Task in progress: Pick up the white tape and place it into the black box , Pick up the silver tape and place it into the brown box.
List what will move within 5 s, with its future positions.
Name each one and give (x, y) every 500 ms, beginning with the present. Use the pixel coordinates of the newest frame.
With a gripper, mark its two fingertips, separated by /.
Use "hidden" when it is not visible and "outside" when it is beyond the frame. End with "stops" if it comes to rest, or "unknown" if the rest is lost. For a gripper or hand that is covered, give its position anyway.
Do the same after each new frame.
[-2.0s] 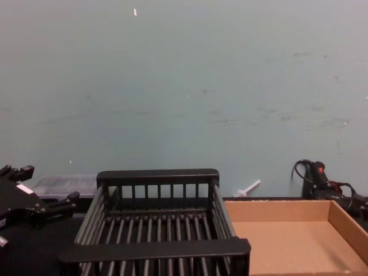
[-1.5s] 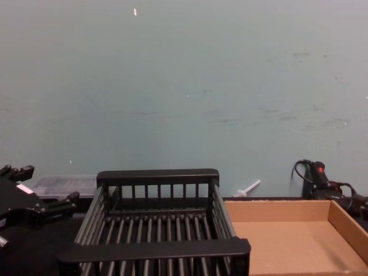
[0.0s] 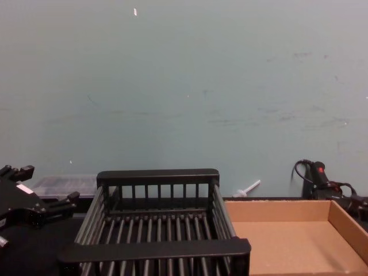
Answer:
right gripper: (351, 202)/(367, 182) (345, 214)/(367, 191) (344, 243)/(367, 217) outside outside outside outside outside outside outside outside

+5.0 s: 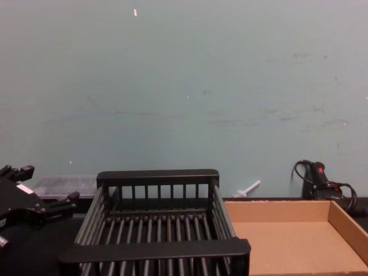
white tape roll: hidden hidden hidden hidden hidden (343, 259) (319, 225) (286, 192) (244, 176) (200, 174) (179, 183)
right gripper: outside outside outside outside outside (357, 238)/(361, 233) (332, 204)/(338, 200) (298, 173)/(304, 168) (256, 158)/(261, 153) (211, 156)/(217, 151) (190, 165)/(194, 160)

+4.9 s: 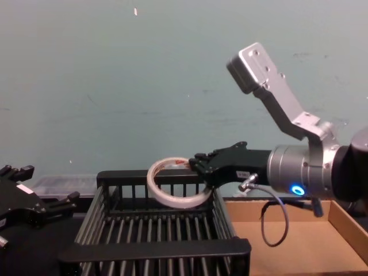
white tape roll: (179, 182) (177, 188) (179, 204) (181, 220) (182, 233) stops
right gripper: (190, 164)/(195, 159) (188, 169)/(193, 164) (184, 174)/(198, 161) (179, 178)/(203, 157) (182, 182)/(213, 154) (211, 180)/(246, 154) (241, 185)/(278, 160) (260, 232)/(298, 204) (255, 269)/(295, 250) outside outside

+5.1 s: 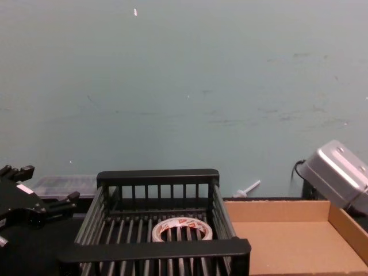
silver tape roll: hidden hidden hidden hidden hidden hidden hidden hidden (321, 269) (318, 234) (299, 217)
right gripper: outside outside outside outside outside outside outside outside (325, 265)/(334, 256) (321, 222)/(330, 216) (302, 205)/(310, 202)

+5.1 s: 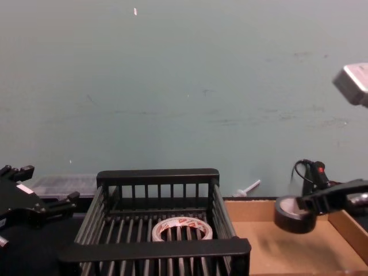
silver tape roll: (295, 214) (288, 226) (281, 237) stops
right gripper: (297, 202)/(305, 200) (289, 209)/(301, 206) (281, 217)/(297, 212) (273, 219)/(302, 211) (268, 221)/(307, 210) (270, 192)/(313, 181) (292, 184)/(338, 169) (301, 192)/(348, 173) stops

